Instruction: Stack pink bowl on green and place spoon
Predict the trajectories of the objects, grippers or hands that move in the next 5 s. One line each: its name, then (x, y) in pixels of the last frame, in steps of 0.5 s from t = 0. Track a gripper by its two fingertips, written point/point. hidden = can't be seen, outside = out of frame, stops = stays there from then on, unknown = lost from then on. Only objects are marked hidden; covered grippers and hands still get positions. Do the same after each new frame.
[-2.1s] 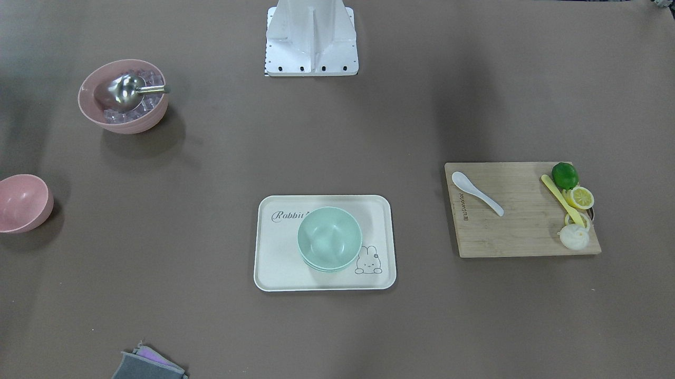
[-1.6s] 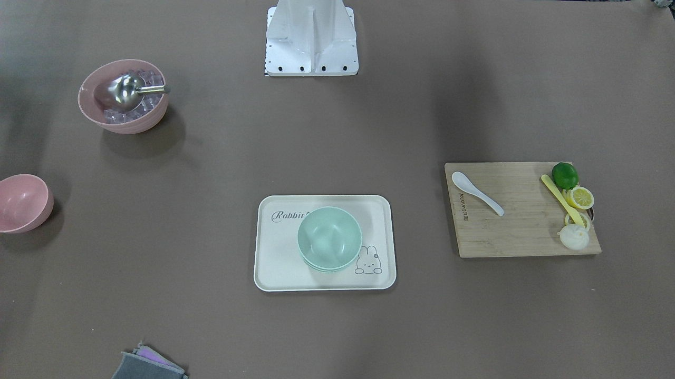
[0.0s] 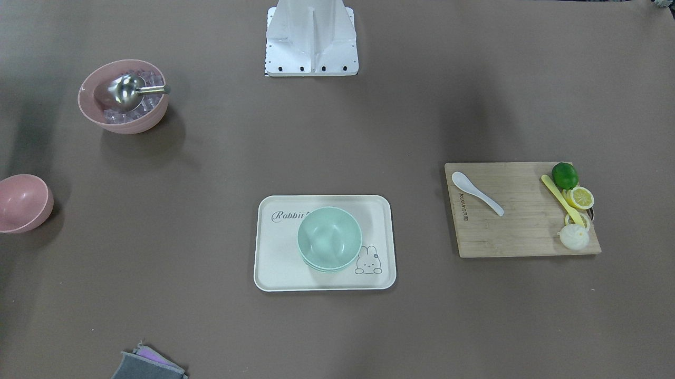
small pink bowl: (22, 203) (22, 203) (22, 203) (22, 203) (25, 203) (28, 202) (64, 206) (159, 216) (255, 227) (292, 231) (315, 234)
robot's right gripper: outside (6, 189)/outside (6, 191)/outside (12, 195)/outside (15, 197)/outside (3, 207)/(1, 208) (13, 226)/(11, 227) (109, 240)/(107, 240) (224, 236)/(222, 236) (289, 227)/(287, 227) (306, 234)/(304, 233)

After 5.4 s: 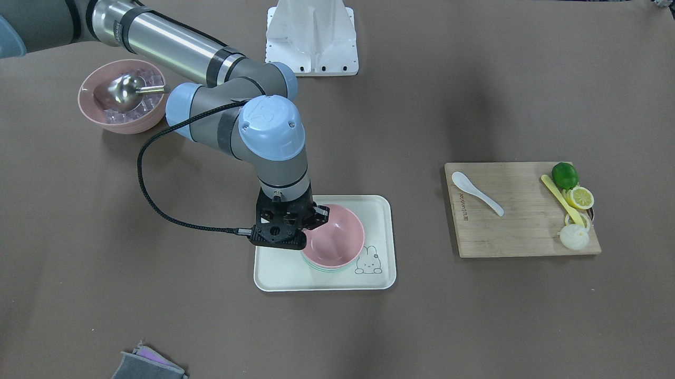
robot's left gripper: outside outside outside outside outside outside/(645, 153) (585, 183)/(555, 195) (534, 197)/(506, 215) (517, 200)/(490, 219) (501, 197)/(479, 214) (488, 204)/(482, 208)
robot's right gripper: (302, 232)/(300, 232) (301, 229)/(299, 228) (302, 228)/(300, 228) (309, 233)/(281, 231) (262, 243)/(218, 243) (150, 252)/(100, 261) outside outside outside outside outside

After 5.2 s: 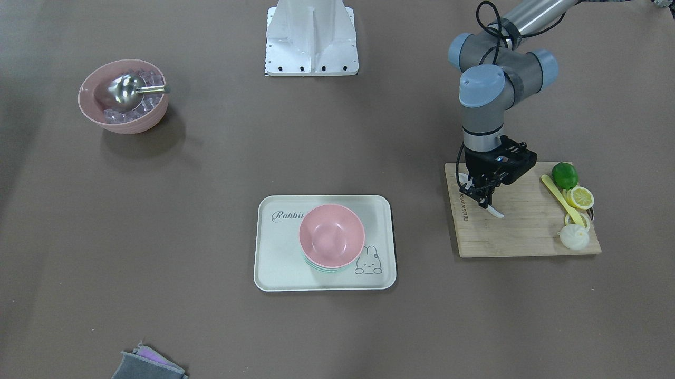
white soup spoon: (476, 193) (455, 190) (425, 201) (387, 219) (348, 229) (342, 242) stops
robot's left gripper: (487, 204)/(483, 207) (474, 201)/(472, 202) (430, 215)/(429, 217) (378, 249)/(377, 251) (355, 244)/(353, 246) (351, 236)/(344, 244) (362, 216)/(334, 240) (423, 167)/(384, 183) (550, 151)/(502, 158) outside/(646, 135) outside

